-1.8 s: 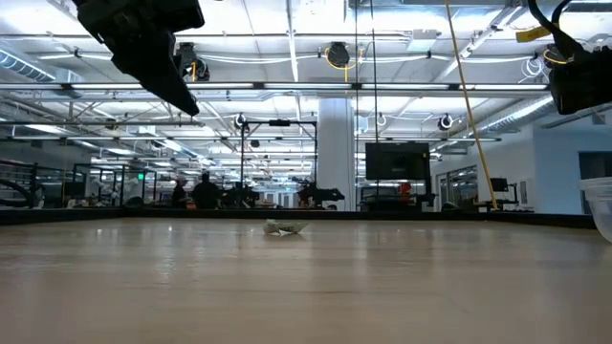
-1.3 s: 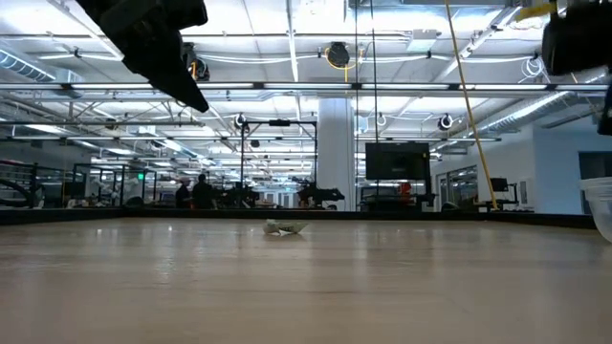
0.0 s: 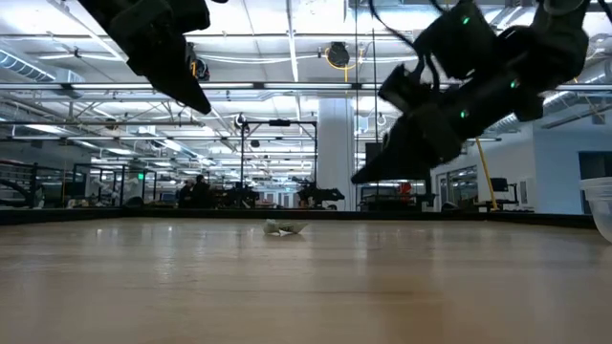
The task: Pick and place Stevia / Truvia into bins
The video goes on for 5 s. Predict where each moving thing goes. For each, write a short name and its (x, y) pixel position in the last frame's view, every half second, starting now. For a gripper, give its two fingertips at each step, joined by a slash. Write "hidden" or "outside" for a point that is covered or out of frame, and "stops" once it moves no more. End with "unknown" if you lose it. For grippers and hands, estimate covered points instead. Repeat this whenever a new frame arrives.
green and white sweetener packet: (285, 227) (285, 227) (285, 227) (284, 227) (272, 214) (195, 143) (29, 71) hidden hidden hidden hidden
robot's left gripper: (210, 111)/(210, 108) (252, 180)/(251, 180) (275, 205)/(275, 206) (275, 211)/(275, 212) (270, 225)/(269, 226) (198, 135)/(198, 135) outside outside outside outside (50, 111)/(40, 102)
robot's right gripper: (364, 170)/(364, 171) (359, 155)/(360, 157) (358, 149)/(360, 153) (359, 149)/(361, 155) (359, 150)/(361, 155) (360, 150)/(361, 155) (360, 150)/(361, 154) (361, 145)/(359, 146) (410, 9)/(397, 24) outside outside

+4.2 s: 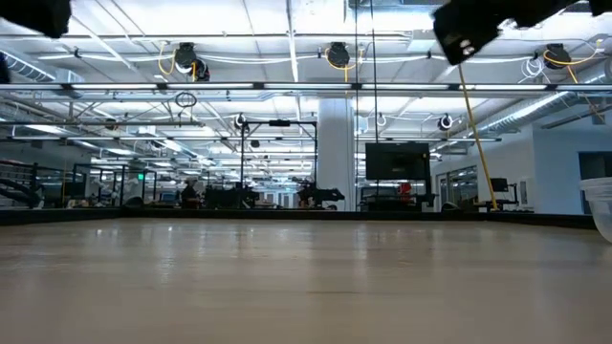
pale sweetener packet: hidden hidden hidden hidden hidden (552, 88) (566, 124) hidden hidden hidden hidden
robot's left gripper: outside (21, 106)/(14, 95) (60, 112)/(50, 105) (85, 116)/(72, 112) (92, 119)/(81, 114) (93, 119)/(81, 114) (92, 119)/(82, 114) (92, 119)/(82, 114) (92, 119)/(82, 114) (112, 73)/(111, 66) (100, 17)/(94, 7)
robot's right gripper: outside/(438, 9) outside outside outside outside (554, 76)/(554, 76) (589, 123)/(589, 123) outside outside (559, 23)/(543, 42) outside/(532, 9)

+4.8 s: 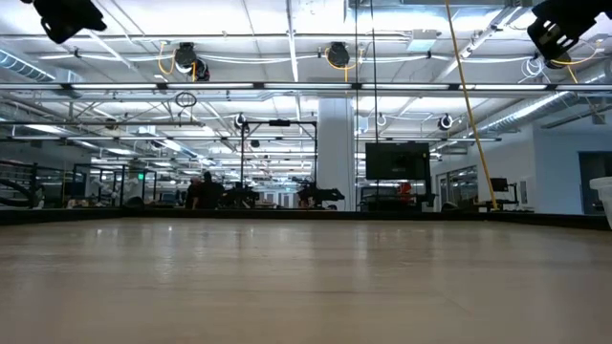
robot's left gripper: (108, 30)/(105, 20) outside (112, 6)/outside (132, 35)/(126, 26) (146, 73)/(141, 64) (144, 82)/(138, 74) stops
robot's right gripper: outside/(533, 5) (541, 1)/(525, 17) outside/(527, 7) outside outside/(519, 1) (553, 10)/(533, 24) (551, 34)/(530, 48) (516, 69)/(501, 80) (509, 84)/(496, 93) stops

